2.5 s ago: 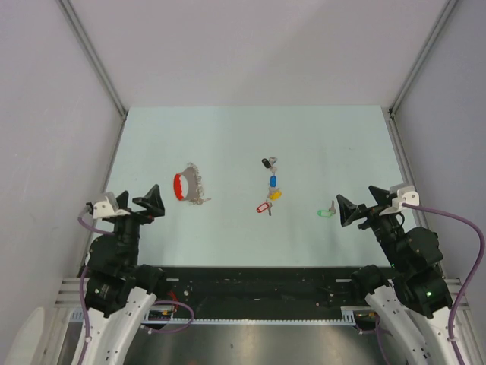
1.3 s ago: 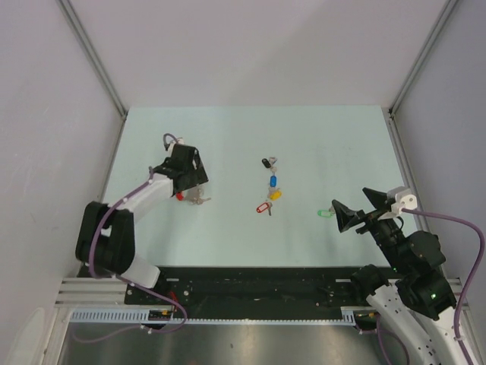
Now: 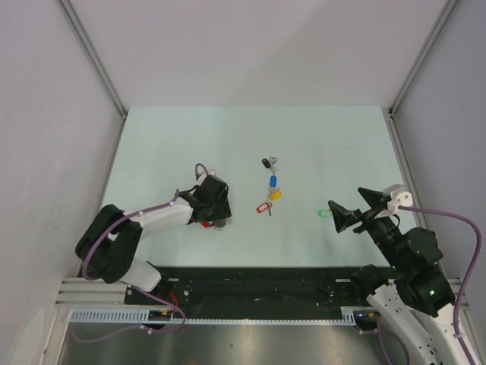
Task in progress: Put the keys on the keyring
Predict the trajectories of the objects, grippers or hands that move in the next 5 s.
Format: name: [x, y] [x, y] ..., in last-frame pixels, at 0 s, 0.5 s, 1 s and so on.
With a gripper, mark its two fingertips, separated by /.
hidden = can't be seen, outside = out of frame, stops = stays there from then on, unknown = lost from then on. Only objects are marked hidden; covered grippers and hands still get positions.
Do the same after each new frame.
metal keyring holder with red handle: [214, 214] [216, 215] [212, 213] [212, 213] [211, 215] [219, 216] [221, 217] [221, 218] [221, 218] [219, 218] [223, 221]
robot's left gripper: [213, 216]/[228, 213] [207, 212]/[227, 205] [169, 178]/[194, 174] [162, 182]/[186, 179] [162, 182]/[186, 179] [161, 182]/[186, 179] [161, 183]/[186, 180] [161, 183]/[186, 179] [162, 182]/[186, 179] [167, 181]/[192, 181] [168, 181]/[193, 181]
robot's right gripper: [329, 200]/[357, 188] [285, 208]/[304, 196] [242, 226]/[253, 214] [223, 226]/[231, 216] [232, 224]/[232, 224] [238, 225]/[243, 217] [239, 228]/[246, 222] [239, 231]/[243, 229] [240, 229]/[240, 229] [235, 221]/[235, 221] [243, 232]/[245, 230]

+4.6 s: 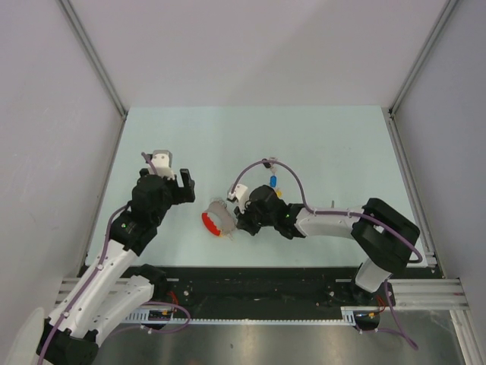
metal keyring holder with red handle: [219, 218] [223, 221] [224, 222] [224, 222] [224, 222] [225, 222] [232, 221] [246, 225] [242, 228] stops
robot's left gripper: [168, 181]/[192, 181] [168, 181]/[193, 181] [168, 181]/[194, 181] [168, 181]/[194, 181] [169, 181]/[194, 182] [171, 182]/[196, 184] [198, 184]/[218, 198] [224, 200]/[231, 216] [236, 207]/[239, 218] [241, 218]/[242, 221] [242, 220]/[242, 220]
robot's right gripper: [238, 225]/[238, 225] [243, 233]/[245, 230] [245, 232]/[250, 228] [245, 234]/[249, 231] [244, 234]/[246, 233] [246, 230]/[246, 230] [246, 215]/[246, 215] [247, 211]/[247, 211] [244, 217]/[244, 217] stops

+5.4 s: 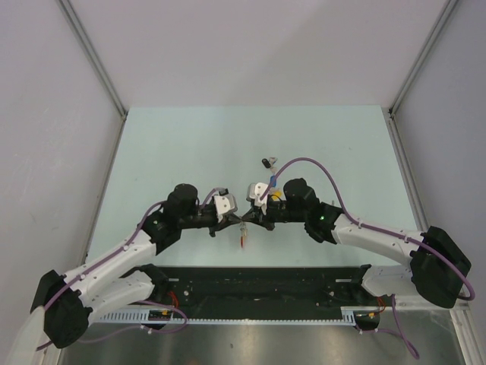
robot's right gripper: [242, 218]/[242, 218] [248, 214]/[251, 204] [249, 211]/[253, 202] [246, 214]/[249, 207] [246, 218]/[249, 211] [246, 217]/[248, 211] [247, 218]/[249, 213] [251, 214]/[253, 210] [245, 214]/[250, 206] [241, 209]/[246, 204] [240, 208]/[242, 206]

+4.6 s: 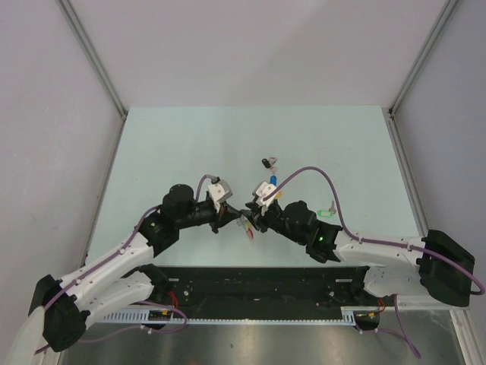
metal keyring holder with red handle: [246, 226] [245, 225] [246, 223] [245, 223] [241, 227] [241, 229] [240, 230] stops
robot's left gripper: [242, 214]/[242, 214] [241, 213]/[241, 213] [238, 207]/[244, 216] [236, 203]/[243, 217] [239, 210]/[240, 214] [238, 215]/[240, 219] [237, 216]/[239, 220] [237, 215]/[239, 220] [237, 217]/[239, 222] [239, 222]/[239, 223] [238, 222]/[238, 222]
robot's right gripper: [241, 210]/[245, 204] [241, 206]/[241, 206] [243, 204]/[243, 204] [244, 207]/[244, 207] [241, 211]/[241, 211] [241, 214]/[241, 214] [242, 215]/[242, 215] [242, 217]/[242, 217] [241, 218]/[241, 218] [240, 220]/[240, 220] [242, 219]/[243, 216]

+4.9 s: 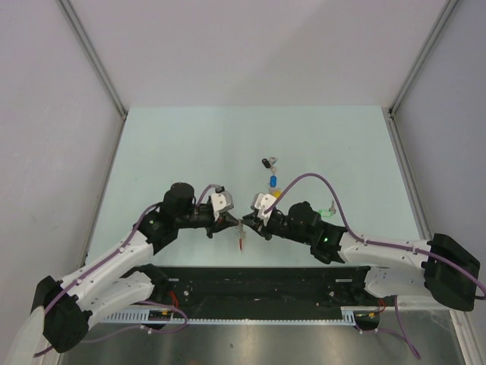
key with red tag: hidden hidden [264, 208] [264, 208] [264, 208] [267, 206] [278, 199] [285, 195] hidden hidden [283, 224]
robot's right gripper: [241, 220]/[242, 217] [250, 210]/[254, 204] [269, 202]/[278, 195] [286, 201]/[295, 198] [268, 203]/[273, 201] [264, 199]/[267, 198] [268, 199]/[268, 199] [295, 187]/[295, 187] [284, 213]/[284, 213] [267, 219]/[285, 218] [278, 226]/[295, 222]

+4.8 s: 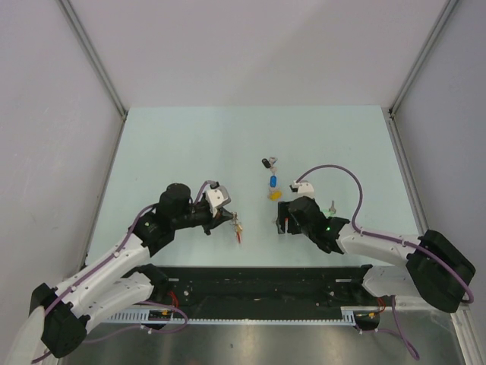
key with red tag: [284, 223] [280, 227] [269, 227] [276, 221] [280, 219] [278, 221] [274, 223] [272, 225] stops
robot's right gripper: [277, 222]/[295, 219] [270, 227]/[285, 222] [255, 231]/[267, 226] [265, 211]/[279, 205] [273, 215]/[286, 210] [271, 220]/[283, 215] [262, 234]/[274, 228] [265, 213]/[278, 207] [263, 214]/[276, 208] [264, 229]/[276, 223] [269, 217]/[277, 212]

